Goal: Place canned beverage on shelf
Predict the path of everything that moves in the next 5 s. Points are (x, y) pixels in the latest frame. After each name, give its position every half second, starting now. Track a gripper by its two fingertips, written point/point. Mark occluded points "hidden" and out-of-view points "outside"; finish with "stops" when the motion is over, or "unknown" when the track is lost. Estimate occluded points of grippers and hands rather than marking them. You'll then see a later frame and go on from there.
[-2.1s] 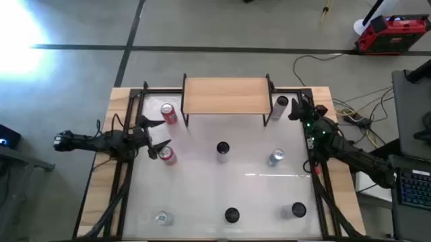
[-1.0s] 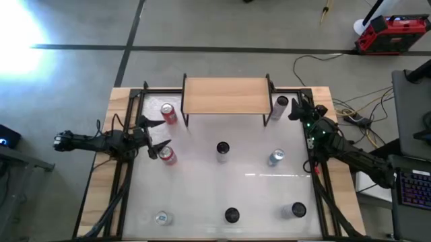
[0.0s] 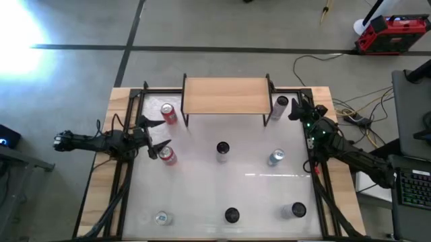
clear bottle with black cap: (279, 108) (279, 108) (279, 108) (279, 108) (279, 108) (279, 108) (279, 108) (279, 108) (279, 108) (280, 109) (281, 117)
robot's right gripper: (292, 99)/(302, 100) (292, 99)/(302, 100) (287, 101)/(296, 100) (290, 96)/(299, 93) (285, 101)/(300, 100) (280, 101)/(296, 103) (275, 99)/(290, 104) (273, 92)/(284, 103) (274, 95)/(283, 108) (276, 96)/(282, 105) (279, 101)/(285, 109)

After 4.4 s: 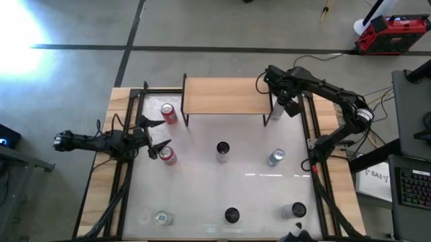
clear bottle with black cap: (279, 108) (281, 115) (282, 123) (273, 127) (251, 127) (230, 128) (226, 130) stops
robot's right gripper: (276, 96)/(283, 106) (277, 99)/(283, 107) (284, 108)/(291, 116) (266, 120)/(276, 126) (239, 124)/(250, 126) (223, 125)/(234, 125) (218, 128)/(229, 127) (219, 128)/(233, 127) (238, 128)/(255, 130) (267, 149)/(284, 155) (269, 156)/(286, 159)

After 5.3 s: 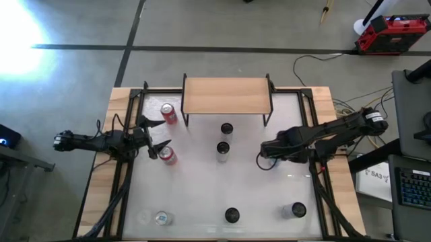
slim silver can: (276, 157) (271, 157) (255, 152) (242, 150) stops
robot's right gripper: (268, 157)/(284, 160) (265, 158)/(275, 160) (248, 155)/(258, 155) (234, 153)/(244, 152) (231, 152)/(241, 152) (231, 153)/(244, 153) (229, 150)/(242, 146) (219, 156)/(227, 145) (216, 156)/(223, 144) (214, 152)/(223, 145) (222, 146)/(233, 145)

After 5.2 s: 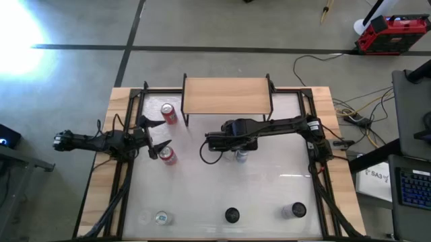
robot's right gripper: (223, 145)/(234, 145) (223, 146)/(235, 147) (221, 147)/(234, 148) (221, 149)/(234, 149) (221, 153)/(232, 146) (221, 156)/(228, 145) (221, 153)/(228, 141) (218, 153)/(225, 142) (221, 150)/(227, 146) stops

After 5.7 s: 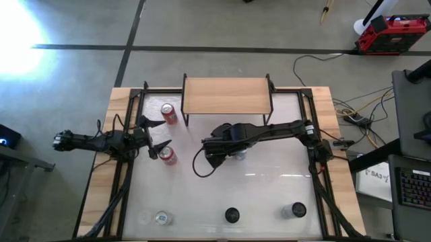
robot's right gripper: (218, 153)/(228, 145) (220, 155)/(232, 140) (221, 157)/(229, 140) (220, 157)/(229, 141) (220, 156)/(229, 139) (223, 152)/(233, 137) (222, 156)/(231, 141) (222, 155)/(229, 146) (221, 152)/(231, 148) (222, 151)/(234, 150) (221, 152)/(234, 152)

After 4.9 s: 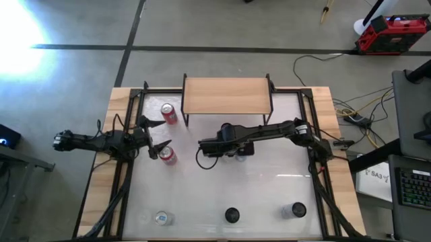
robot's right gripper: (222, 152)/(234, 152) (220, 153)/(233, 153) (217, 155)/(234, 154) (218, 159)/(235, 156) (236, 165)/(254, 161) (270, 176)/(289, 176) (276, 193)/(297, 196) (284, 202)/(304, 210) (291, 193)/(311, 201) (287, 205)/(307, 217) (286, 210)/(305, 222)

